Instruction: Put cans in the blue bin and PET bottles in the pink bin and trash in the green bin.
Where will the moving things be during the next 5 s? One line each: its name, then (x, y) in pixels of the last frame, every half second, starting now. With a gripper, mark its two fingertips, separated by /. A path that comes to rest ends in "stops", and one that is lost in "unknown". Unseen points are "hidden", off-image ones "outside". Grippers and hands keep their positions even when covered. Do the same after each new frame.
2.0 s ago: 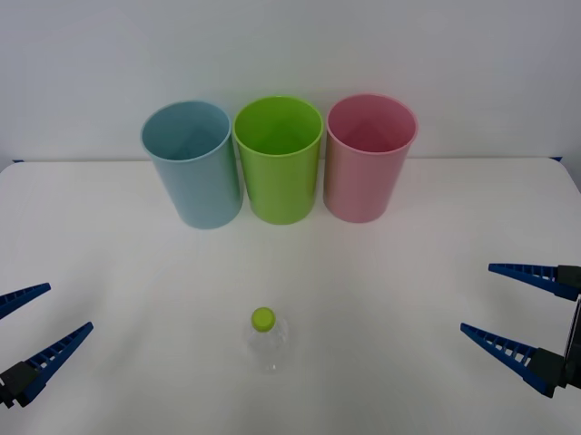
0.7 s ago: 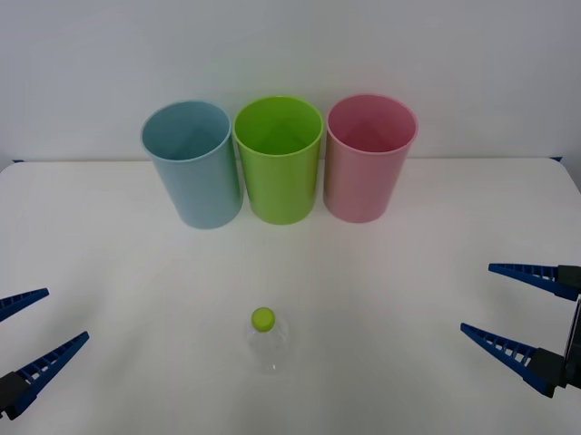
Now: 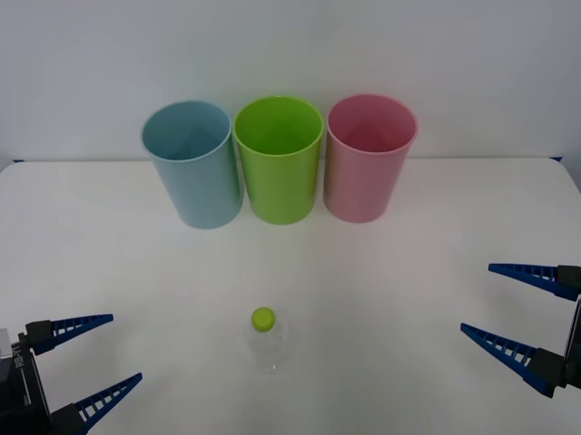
clear plastic bottle with green cap: (267, 341) (267, 341) (267, 341) (267, 341) (267, 341) (267, 341) (267, 341) (266, 340) (264, 334) (263, 331) (270, 284)
robot's left gripper: (137, 376)/(111, 321) (178, 387)/(159, 327) (216, 385)/(200, 327) (241, 374)/(224, 316) (257, 370)/(238, 310) (266, 374)/(248, 313) (284, 364)/(264, 307) (290, 362)/(271, 306) (288, 341)/(280, 321) (289, 333)/(285, 324) (294, 285)/(290, 277)

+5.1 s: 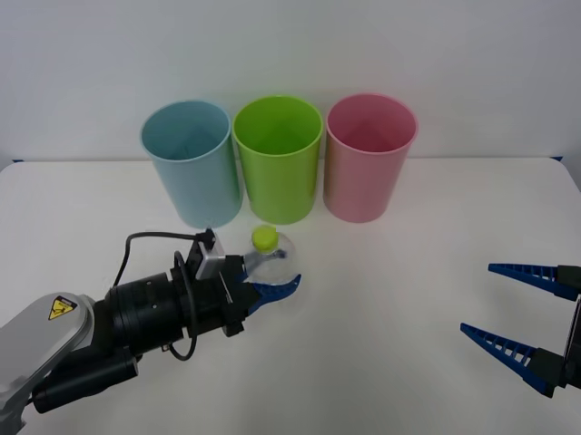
clear plastic bottle with green cap: (272, 269) (301, 190) (330, 112) (357, 38) (367, 35) (375, 47) (378, 49) (368, 110) (362, 157) (364, 171) (369, 175)
robot's left gripper: (298, 265)/(293, 257) (299, 193)/(293, 186) (335, 103)/(328, 97) (379, 33)/(371, 29) (389, 31)/(381, 28) (394, 45)/(387, 41) (397, 47)/(389, 43) (413, 52)/(378, 35) (426, 56)/(374, 30) (429, 54)/(376, 30) (401, 58)/(354, 31)

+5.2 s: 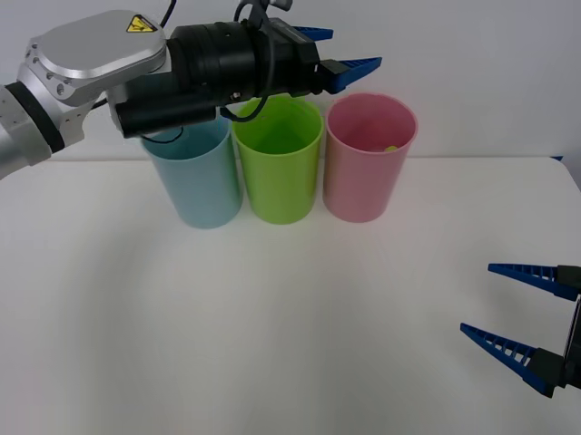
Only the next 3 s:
robot's left gripper: (380, 61)/(336, 34) (307, 101)/(271, 69) (233, 159)/(212, 120) (186, 222)/(170, 179) (159, 275)/(140, 228) (145, 310)/(123, 258) (146, 320)/(123, 267)

